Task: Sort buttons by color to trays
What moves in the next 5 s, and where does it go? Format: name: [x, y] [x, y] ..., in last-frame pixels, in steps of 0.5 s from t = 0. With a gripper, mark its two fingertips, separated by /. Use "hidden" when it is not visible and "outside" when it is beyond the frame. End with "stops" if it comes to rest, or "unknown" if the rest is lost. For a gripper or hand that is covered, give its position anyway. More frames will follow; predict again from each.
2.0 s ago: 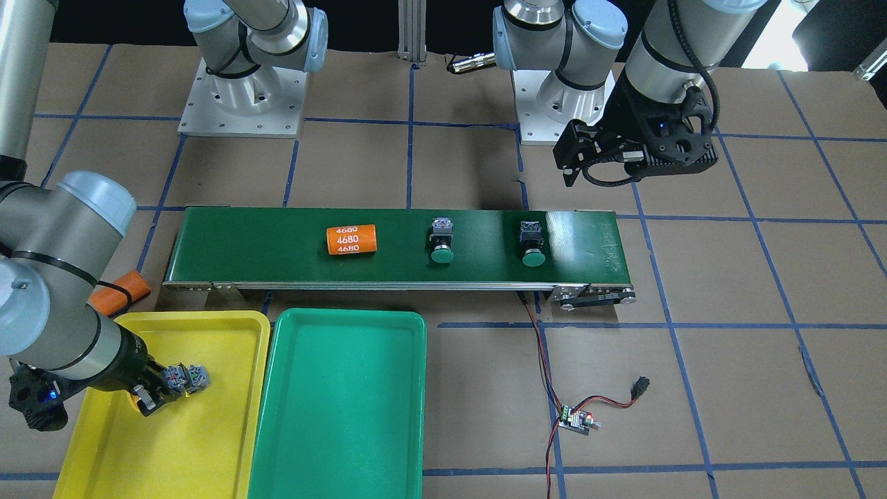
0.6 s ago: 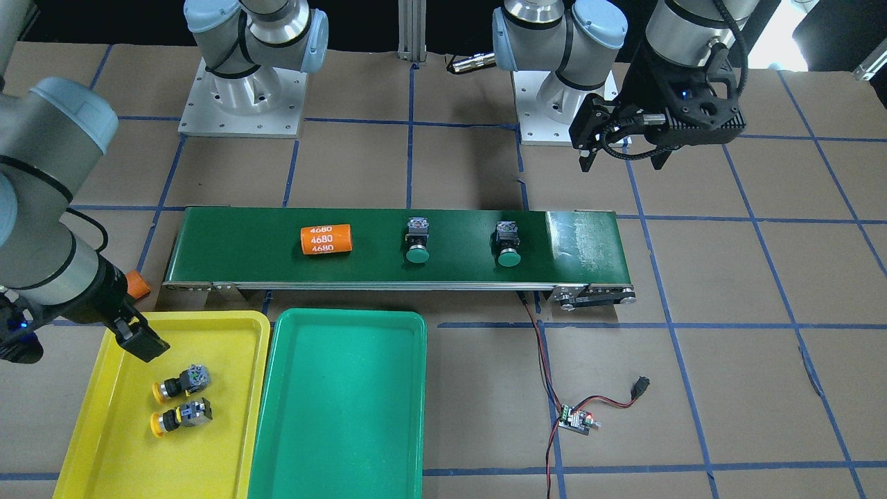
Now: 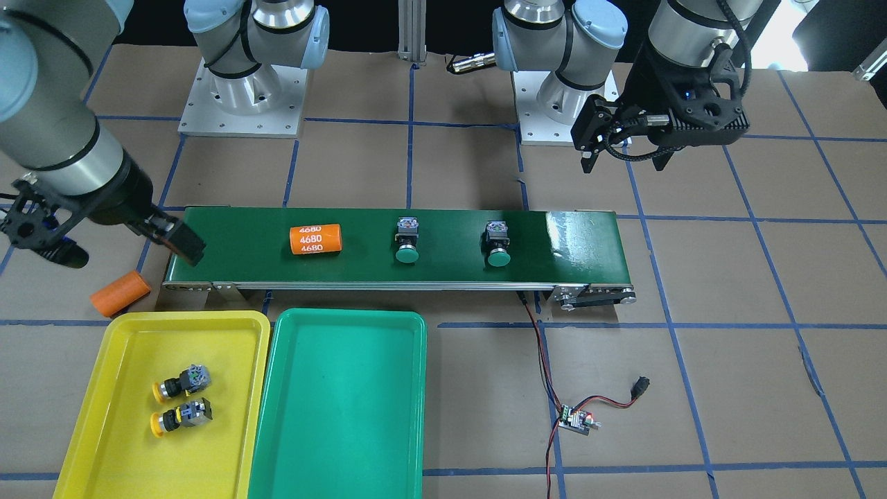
orange cylinder with white numbers: [316, 240] [306, 240] [295, 240] [285, 240] [274, 240] [264, 240] [255, 240] [246, 240] [234, 239] [221, 238] [208, 237]
green push button: [406, 240] [396, 240] [386, 240] [377, 240] [367, 240] [357, 240] [348, 240] [339, 240] [327, 240] [315, 240] [302, 242]
green push button: [498, 243] [488, 243] [478, 243] [468, 243] [458, 243] [449, 243] [440, 243] [431, 243] [420, 243] [407, 243] [395, 243]
robot's right gripper: [203, 243]/[148, 220] [241, 216]/[176, 214] [253, 213]/[189, 214] [256, 213]/[193, 216] [265, 210]/[204, 214] [271, 209]/[211, 214] [289, 215]/[232, 221] [307, 223]/[251, 230] [322, 230]/[269, 237] [328, 230]/[278, 236] [330, 231]/[281, 237]

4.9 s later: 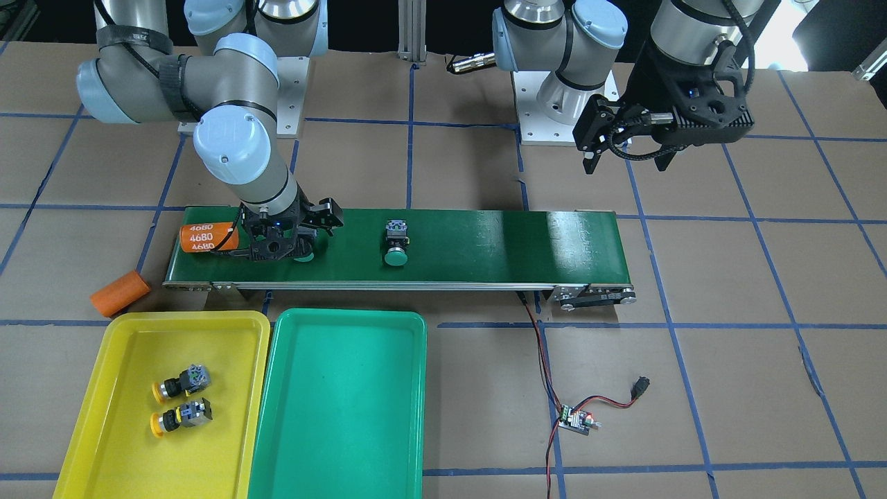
orange cylinder with white numbers: [209, 237] [197, 237] [185, 237] [166, 242] [142, 251] [117, 261] [111, 249] [106, 237] [104, 232] [101, 227] [100, 225]
green push button: [304, 240] [294, 256] [284, 273] hidden hidden [310, 373] stops
green push button: [396, 243] [386, 243] [376, 243] [366, 243] [357, 243] [347, 243] [337, 243] [326, 243] [317, 243] [308, 243] [299, 243]
robot's right gripper: [330, 231]/[281, 237] [317, 240]/[289, 244] [300, 261]/[276, 264] [297, 332]/[271, 335] [317, 370]/[292, 373] [316, 345]/[257, 352] [277, 252]/[213, 255] [288, 206]/[229, 208] [309, 203]/[255, 208] [317, 221]/[266, 226] [319, 231]/[271, 235]

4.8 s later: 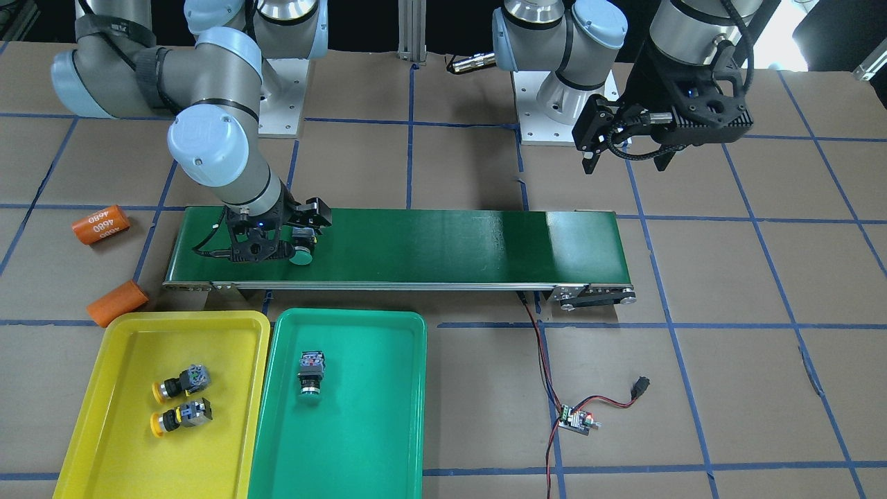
green push button: [302, 243] [296, 244] [295, 258] [308, 300] [321, 330] [334, 353] [347, 376] stops
robot's right gripper: [319, 229]/[269, 233] [313, 233]/[277, 236] [304, 240]/[281, 242] [312, 276]/[287, 279] [354, 339]/[330, 345] [344, 360]/[319, 365] [351, 360]/[299, 367] [319, 318]/[258, 323] [264, 197]/[199, 196] [250, 140]/[184, 136] [248, 140]/[181, 136]

